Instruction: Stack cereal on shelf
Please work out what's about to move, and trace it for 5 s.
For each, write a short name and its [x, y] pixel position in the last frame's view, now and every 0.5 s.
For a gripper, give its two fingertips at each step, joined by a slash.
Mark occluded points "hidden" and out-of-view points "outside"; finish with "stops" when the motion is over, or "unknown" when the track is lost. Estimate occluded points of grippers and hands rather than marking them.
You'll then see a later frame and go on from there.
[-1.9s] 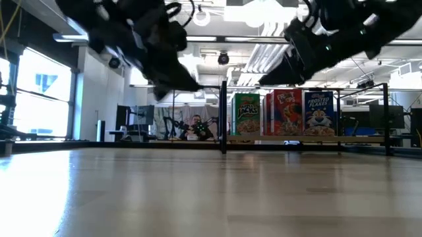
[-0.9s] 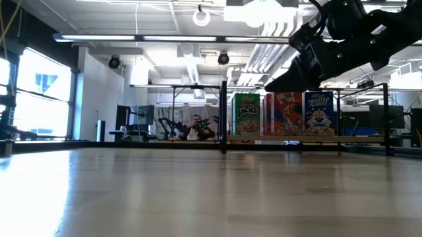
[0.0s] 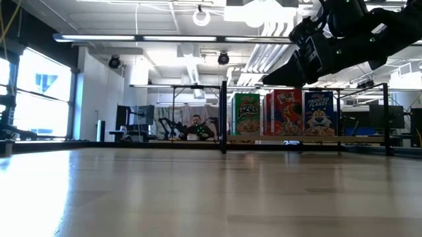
green Apple Jacks cereal box: hidden hidden hidden hidden [89, 56] [121, 62] [153, 69] [180, 72] [186, 55] [180, 32] [185, 33]
robot's left gripper: outside outside outside outside [97, 36]/[103, 28] [162, 59]/[158, 52] [166, 54]/[161, 48] [171, 52]/[168, 44] [170, 45]/[167, 37] [170, 5]/outside [180, 22]/[177, 12]
robot's right gripper: [263, 81]/[262, 82] [263, 81]/[262, 82] [263, 81]/[263, 82] [263, 81]/[263, 82] [263, 82]/[263, 83] [238, 38]/[235, 49] [179, 30]/[182, 49] [174, 40]/[180, 57] [177, 36]/[179, 47] [196, 8]/[198, 20] [199, 5]/[200, 26]

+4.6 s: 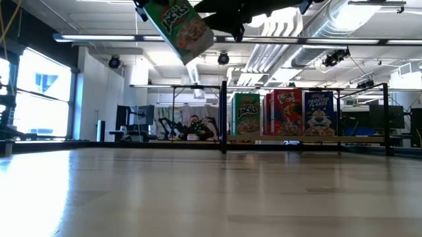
green Apple Jacks cereal box: [178, 27] [187, 34] [195, 41] [219, 55] [242, 69] [266, 83] [253, 112] [251, 126] stops
robot's left gripper: [169, 5]/outside [181, 23]/[179, 14] [185, 21]/[183, 11] [185, 8]/outside outside outside [179, 4]/outside [189, 25]/[187, 13] [191, 20]/[190, 14] [173, 35]/[173, 30] [170, 40]/[169, 36]
robot's right gripper: [196, 12]/[198, 24] [199, 1]/[200, 24] [188, 14]/[190, 35] [187, 19]/[188, 31] [231, 6]/[230, 16] [257, 73]/[259, 77] [237, 102]/[241, 105] [234, 115]/[241, 118] [244, 99]/[250, 102] [253, 98]/[258, 102] [249, 107]/[253, 110]

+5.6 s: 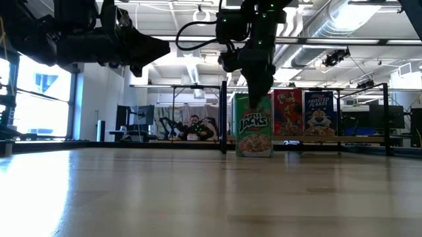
green Apple Jacks cereal box: [254, 127] [249, 105] [251, 110] stops
robot's left gripper: [170, 41]/[169, 37] [170, 45]/[169, 40] [170, 45]/[169, 40] [170, 45]/[169, 40] [169, 42]/[168, 37] [158, 41]/[158, 40] [153, 42]/[153, 42] [143, 39]/[143, 39] [131, 52]/[131, 52] [116, 59]/[116, 59] [115, 63]/[115, 63]
robot's right gripper: [253, 108]/[255, 110] [248, 84]/[247, 85] [252, 93]/[250, 93] [252, 94]/[250, 93] [246, 66]/[245, 67] [232, 49]/[232, 49] [280, 52]/[280, 52] [319, 42]/[319, 42] [322, 54]/[322, 54] [321, 64]/[321, 64] [321, 67]/[321, 67]

